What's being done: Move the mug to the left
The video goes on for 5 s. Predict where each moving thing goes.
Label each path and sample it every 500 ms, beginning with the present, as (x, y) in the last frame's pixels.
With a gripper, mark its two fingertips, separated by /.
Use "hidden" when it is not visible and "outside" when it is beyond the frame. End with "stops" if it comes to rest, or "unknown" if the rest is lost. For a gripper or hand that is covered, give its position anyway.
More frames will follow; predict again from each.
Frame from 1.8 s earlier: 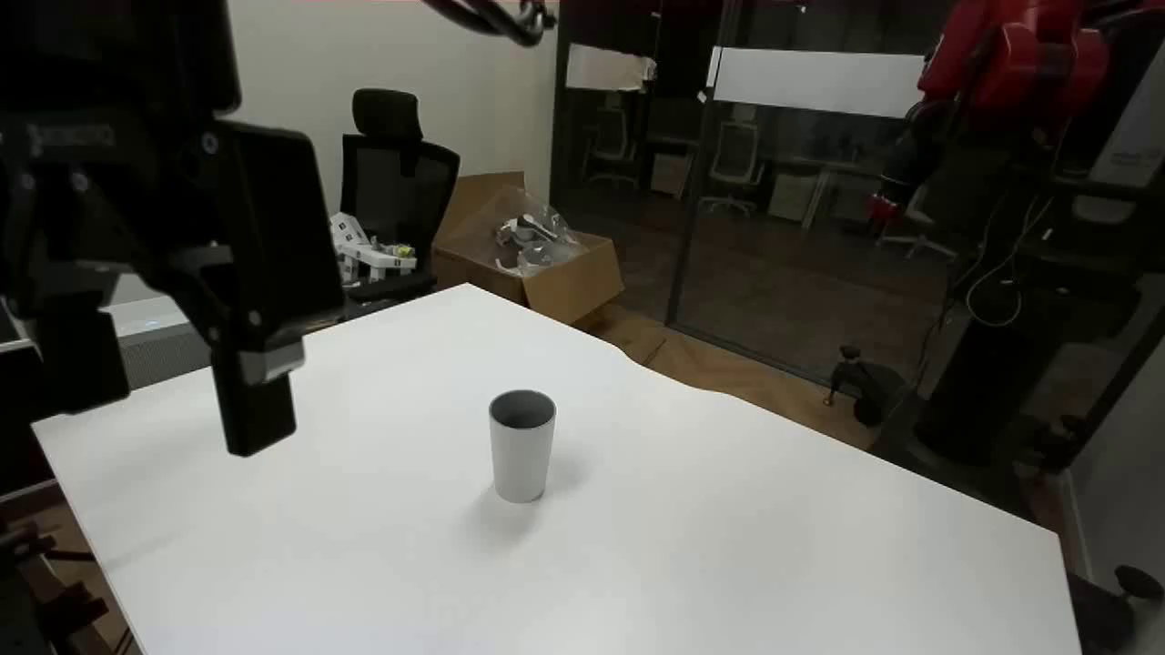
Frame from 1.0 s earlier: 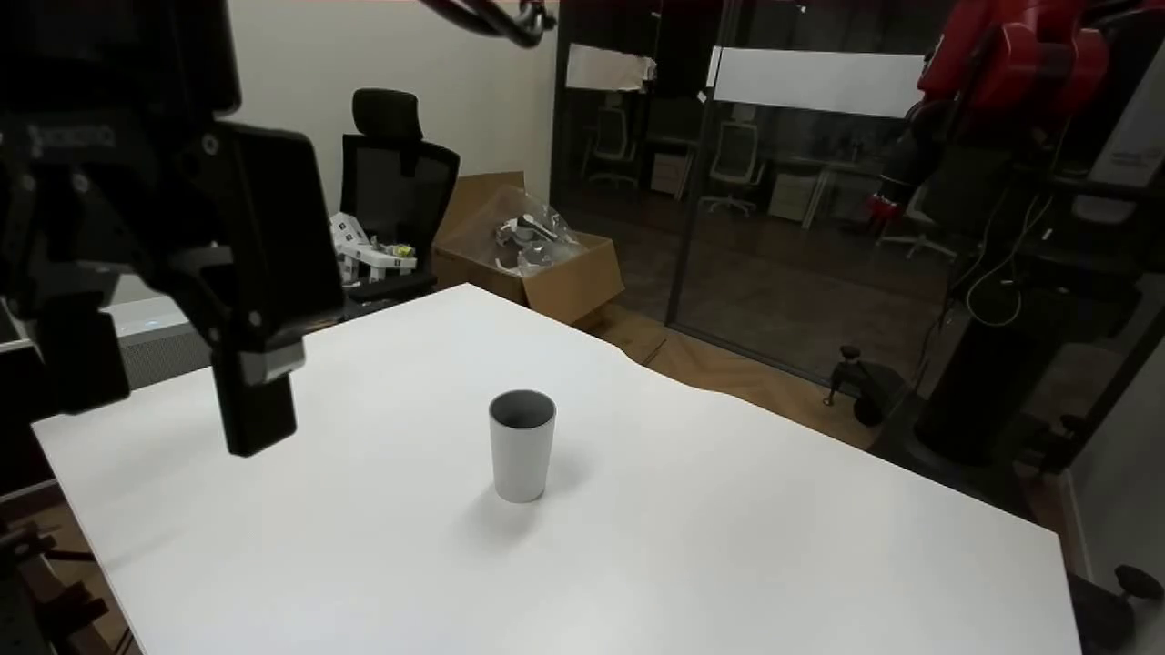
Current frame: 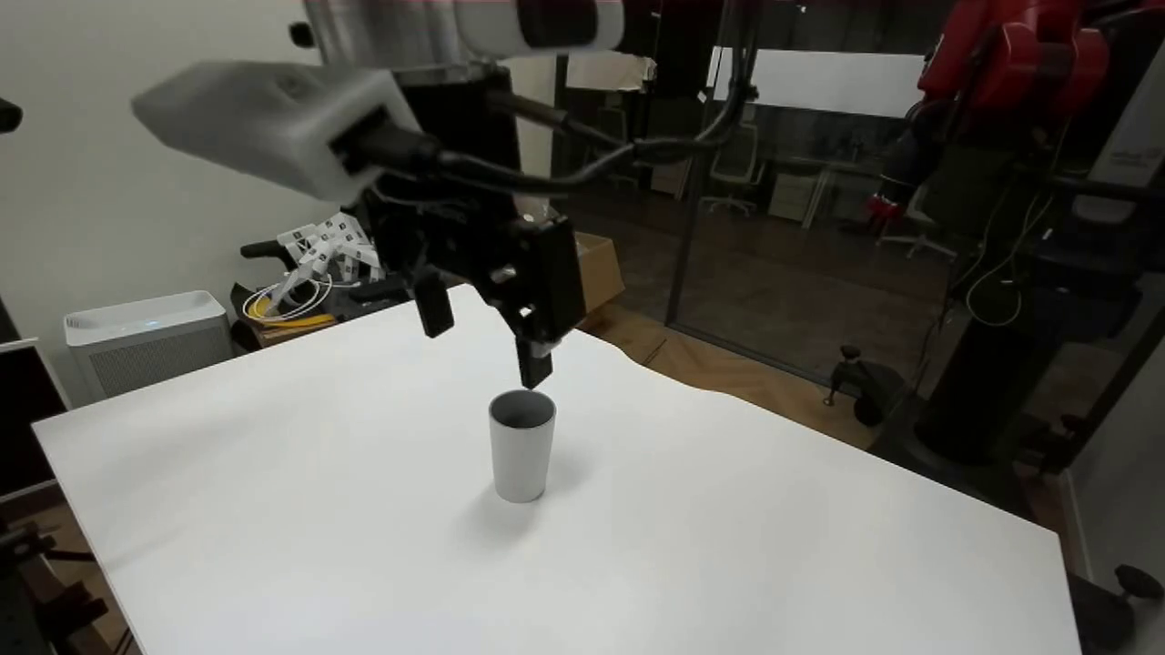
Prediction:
gripper: (537, 379)/(446, 333) (569, 395)/(484, 358) (587, 383)/(507, 357) (575, 362)/(508, 350) (567, 366)/(502, 355) (525, 369)/(461, 362) (505, 377)/(443, 368) (498, 404)/(437, 388) (514, 414)/(449, 401) (516, 420)/(445, 412) (527, 425)/(454, 423)

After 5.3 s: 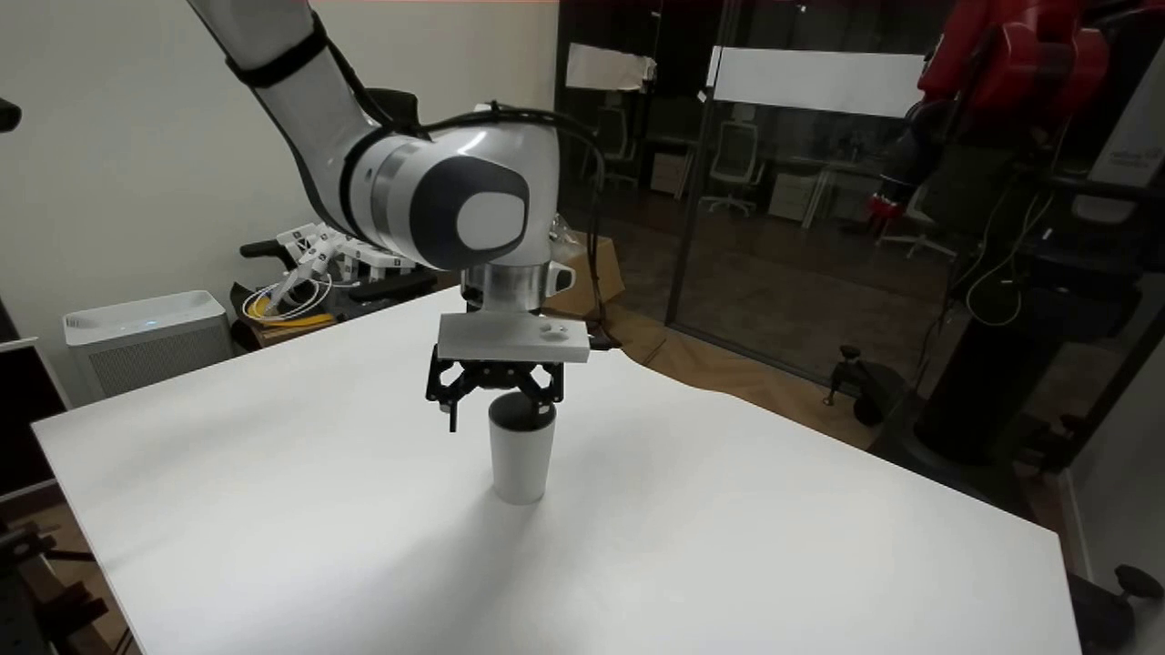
light grey cup: (521, 446) (521, 446) (530, 446) (535, 440) (541, 435) (544, 429) (507, 419) (476, 410) stops
gripper: (530, 427)/(458, 427) (535, 423)/(464, 423) (540, 421)/(496, 422) (523, 422)/(514, 422) (523, 419)/(516, 420) (522, 419)/(515, 419) (492, 405)/(485, 405) (449, 395)/(442, 395) stops

